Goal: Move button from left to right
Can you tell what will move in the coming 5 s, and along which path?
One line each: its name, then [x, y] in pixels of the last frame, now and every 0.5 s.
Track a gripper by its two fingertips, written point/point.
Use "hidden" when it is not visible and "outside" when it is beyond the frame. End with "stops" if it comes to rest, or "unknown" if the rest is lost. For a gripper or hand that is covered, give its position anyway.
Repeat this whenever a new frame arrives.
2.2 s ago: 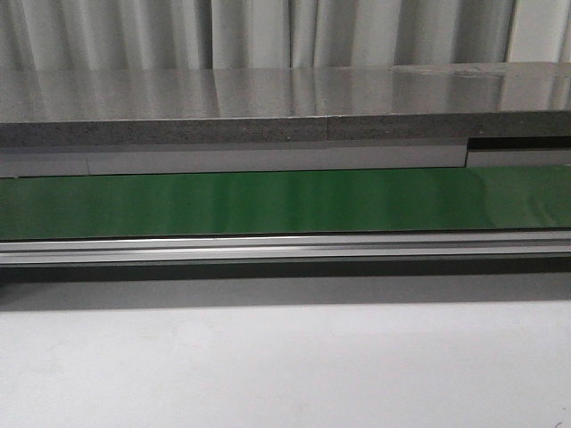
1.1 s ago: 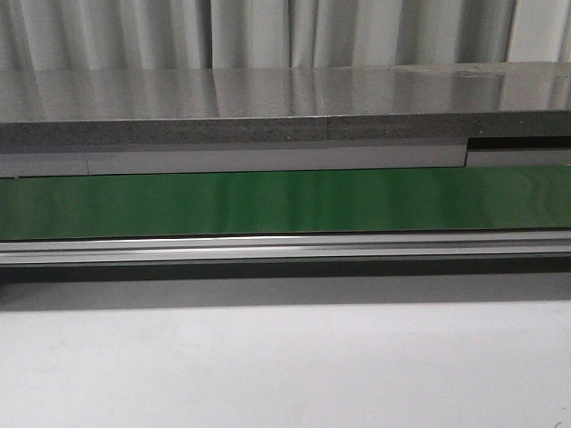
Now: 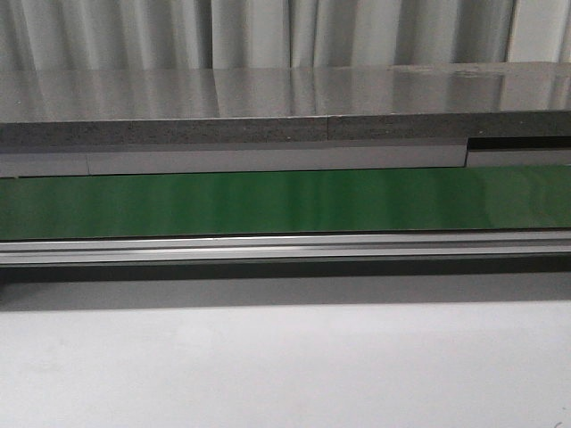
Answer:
black push button with yellow cap: hidden hidden hidden hidden hidden hidden hidden [11, 194] [48, 194] [91, 193] [134, 192]
robot's left gripper: outside outside outside outside outside outside outside/[0, 130] outside outside outside outside

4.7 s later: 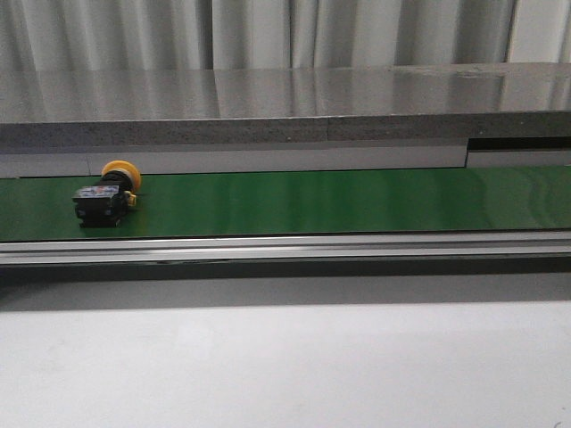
black push button with yellow cap: [108, 193] [151, 192] [195, 191] [239, 190] [282, 189] [325, 188] [367, 187] [410, 186] [452, 185] [498, 184] [500, 163]
robot's right gripper: outside outside outside outside outside outside outside [533, 66]/outside [456, 139]/[522, 140] [450, 205]/[510, 202] [470, 183]/[510, 179]

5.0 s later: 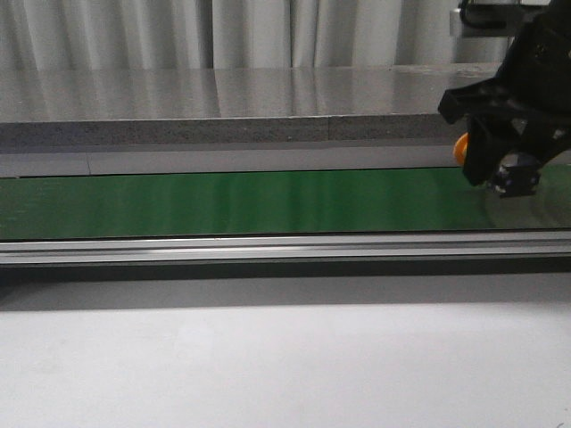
robot's right gripper: [470, 183]/[510, 179] outside outside outside outside outside outside outside [531, 93]/outside [512, 82]/outside outside

